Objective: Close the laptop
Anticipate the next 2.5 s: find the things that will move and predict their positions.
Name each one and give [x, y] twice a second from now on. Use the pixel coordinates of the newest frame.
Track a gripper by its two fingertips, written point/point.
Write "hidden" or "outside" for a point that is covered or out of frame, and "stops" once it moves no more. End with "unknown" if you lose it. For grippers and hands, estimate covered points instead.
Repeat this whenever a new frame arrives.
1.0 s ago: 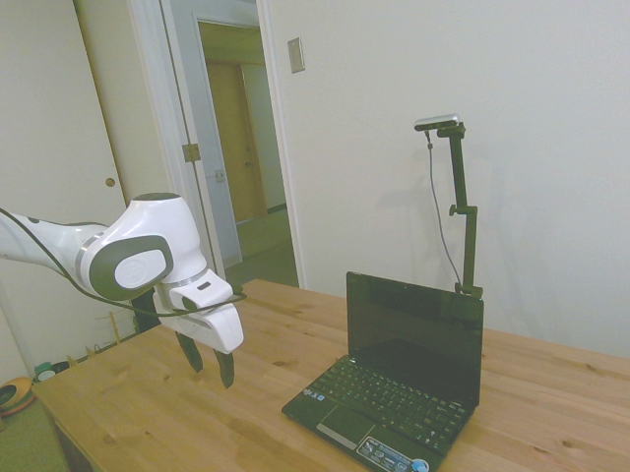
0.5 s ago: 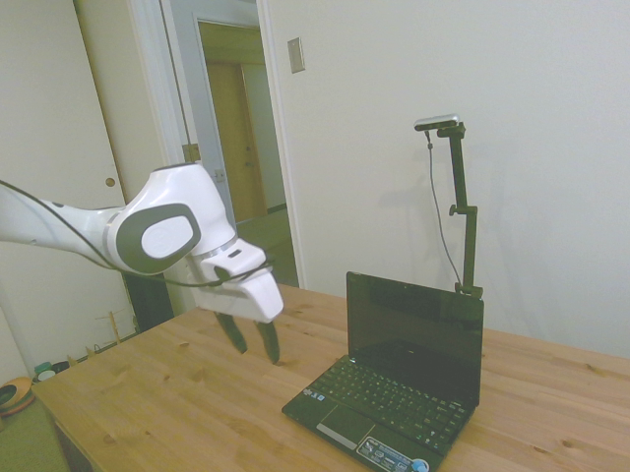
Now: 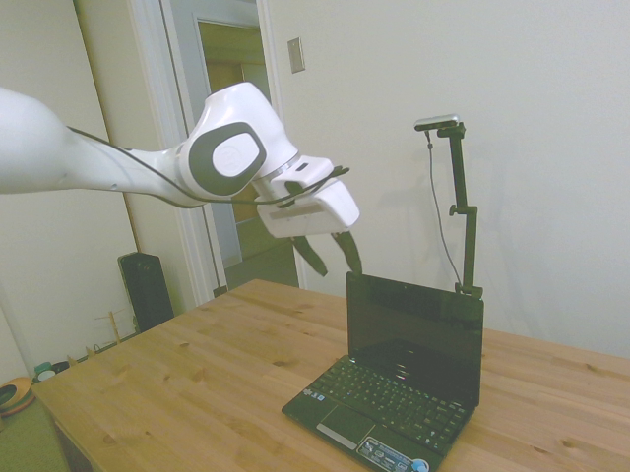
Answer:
gripper: [357, 272]/[325, 272] [421, 246]/[387, 246] [427, 268]/[394, 260] [424, 278]/[397, 270] [413, 285]/[399, 280] [391, 318]/[389, 317]

